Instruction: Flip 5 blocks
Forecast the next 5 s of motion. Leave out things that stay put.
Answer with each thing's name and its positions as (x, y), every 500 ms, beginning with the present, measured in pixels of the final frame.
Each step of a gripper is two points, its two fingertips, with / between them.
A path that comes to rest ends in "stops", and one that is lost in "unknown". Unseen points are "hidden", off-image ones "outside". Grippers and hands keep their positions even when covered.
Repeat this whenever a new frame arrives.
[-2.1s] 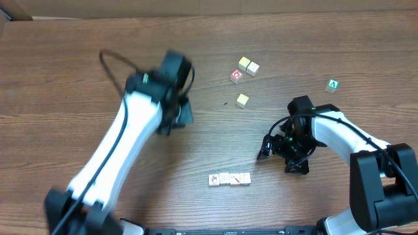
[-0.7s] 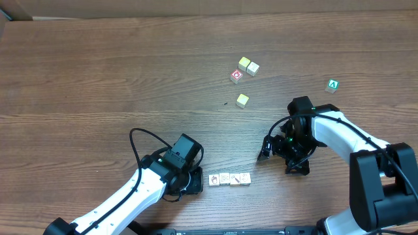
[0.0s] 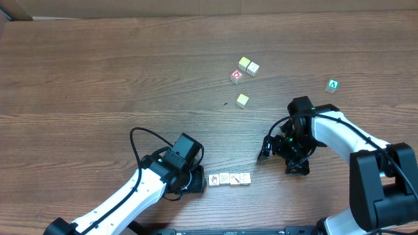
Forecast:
white wooden block: hidden hidden hidden (201, 182) (201, 182) (202, 182) (206, 181) (210, 181) (210, 181) (213, 180) (218, 179)
white block with hand picture: (214, 180) (214, 180) (214, 180) (214, 180) (214, 180) (214, 180) (216, 180) (220, 180) (220, 180) (223, 180) (230, 180)
white block with faint drawing: (225, 179) (225, 179) (225, 179) (225, 179) (225, 179) (225, 179) (227, 178) (231, 178) (231, 178) (234, 177) (240, 176)
white block with hammer picture: (235, 180) (235, 180) (235, 180) (235, 180) (235, 180) (235, 180) (237, 179) (241, 178) (241, 178) (244, 177) (251, 176)
white block with round drawing: (246, 179) (246, 179) (246, 179) (246, 179) (246, 179) (246, 179) (248, 178) (251, 176) (251, 176) (255, 176) (261, 174)
robot's left gripper: (192, 185)/(202, 184) (192, 182)/(202, 181) (195, 178)/(203, 177) (180, 176)/(183, 175) (183, 188)/(183, 188) (194, 188)/(194, 188) (195, 187)/(195, 187) (188, 191)/(200, 186) (184, 194)/(196, 188) (185, 193)/(191, 190) (180, 195)/(205, 182)
robot's right gripper: (259, 161)/(285, 173) (259, 161)/(285, 173) (259, 161)/(285, 173) (259, 161)/(285, 173) (259, 161)/(285, 173) (259, 161)/(285, 174) (259, 161)/(285, 174) (259, 161)/(285, 173) (262, 138)/(286, 147) (287, 129)/(288, 129) (283, 134)/(284, 135)

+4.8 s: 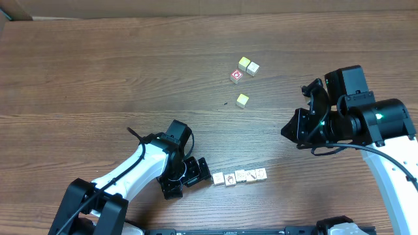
robot's left gripper: (180, 195)/(207, 181) (180, 196)/(192, 190) (185, 194)/(185, 193) (193, 156)/(193, 156) (205, 165)/(206, 165) (211, 173)/(211, 173) (211, 173)/(212, 173) (213, 173)/(213, 173) (216, 172)/(216, 172) (219, 176)/(219, 176) (192, 183)/(192, 183)
robot's right gripper: (283, 133)/(285, 134) (286, 142)/(286, 142) (286, 174)/(286, 174) (284, 177)/(284, 177) stops

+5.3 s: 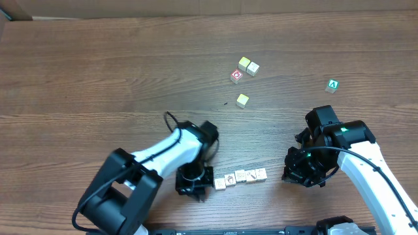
robot's left gripper: (200, 201)/(200, 201) (215, 197)/(215, 197) (212, 198)/(212, 198) (213, 193)/(213, 193) (207, 190)/(208, 190) stops
robot's right gripper: (283, 180)/(283, 180) (283, 180)/(283, 180) (283, 179)/(283, 179) (283, 179)/(283, 179) (285, 173)/(285, 173) (288, 169)/(288, 169) (276, 177)/(276, 177) (279, 167)/(279, 167) (276, 166)/(276, 166) (271, 176)/(272, 176) (269, 175)/(269, 175)

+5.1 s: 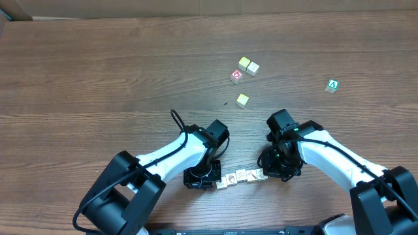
white wooden block: (221, 183) (218, 183) (217, 178) (216, 178) (216, 178) (216, 178) (216, 178) (213, 178) (210, 177) stops
white block with hand picture: (231, 179) (228, 180) (227, 177) (227, 177) (226, 177) (226, 177) (226, 177) (224, 176) (220, 176) stops
white block with faint drawing: (241, 176) (238, 177) (238, 175) (237, 175) (236, 176) (236, 176) (236, 176) (234, 176) (231, 177) stops
white block with hammer picture: (251, 176) (248, 178) (248, 177) (247, 177) (246, 178) (246, 178) (247, 178) (245, 179) (241, 180) stops
white block with round drawing: (262, 174) (259, 177) (258, 177) (257, 177) (257, 178) (257, 178) (257, 179) (255, 180) (251, 182) stops
robot's left gripper: (207, 188)/(207, 188) (209, 186)/(209, 186) (208, 179)/(208, 179) (205, 172)/(205, 172) (202, 180)/(202, 180) (205, 182)/(206, 182) (205, 181)/(206, 181) (203, 178)/(203, 178) (200, 175)/(200, 175) stops
robot's right gripper: (268, 175)/(268, 175) (265, 178)/(265, 178) (265, 179)/(265, 179) (264, 179)/(264, 179) (263, 180)/(263, 180) (263, 180)/(263, 180) (263, 181)/(264, 181) (261, 182)/(262, 182) (257, 185)/(257, 185) (255, 186)/(255, 186) (254, 187)/(254, 187)

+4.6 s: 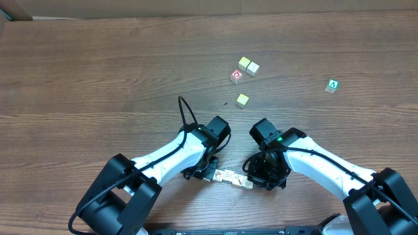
white wooden block: (208, 175) (208, 174) (208, 172) (206, 171) (204, 170) (203, 168) (203, 165) stops
white block with hand picture: (218, 176) (218, 175) (217, 172) (216, 171) (214, 170) (212, 169) (212, 167) stops
white block with faint drawing: (229, 176) (228, 176) (227, 174) (225, 173) (224, 172) (222, 171) (222, 169) stops
white block with hammer picture: (238, 180) (238, 180) (236, 178) (234, 178) (232, 177) (230, 176) (229, 175) stops
white block with round drawing: (248, 183) (248, 183) (246, 182) (244, 182) (242, 181) (239, 181) (239, 180) stops
robot's left gripper: (198, 173)/(198, 173) (198, 173)/(198, 173) (198, 169)/(198, 169) (197, 163)/(197, 163) (195, 162)/(196, 162) (195, 161)/(195, 161) (196, 156)/(196, 156) (198, 154)/(198, 154) (196, 150)/(199, 152) (198, 152)/(198, 152) (192, 151)/(195, 153)
robot's right gripper: (254, 186)/(254, 186) (253, 187)/(254, 187) (252, 185)/(252, 185) (247, 187)/(247, 187) (245, 186)/(245, 186) (245, 185)/(245, 185) stops

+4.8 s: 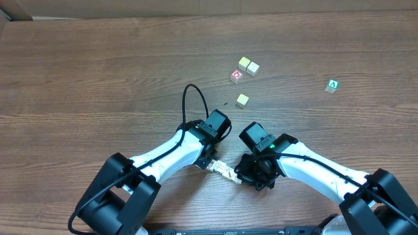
robot's left gripper: (195, 153)/(195, 153) (191, 151)/(194, 153) (189, 152)/(191, 153) (186, 151)/(191, 153) (185, 151)/(189, 153) (184, 158)/(184, 158) (192, 163)/(193, 163) (192, 163)/(193, 163) (194, 158)/(194, 158) (195, 157)/(195, 157) (196, 155)/(196, 155)

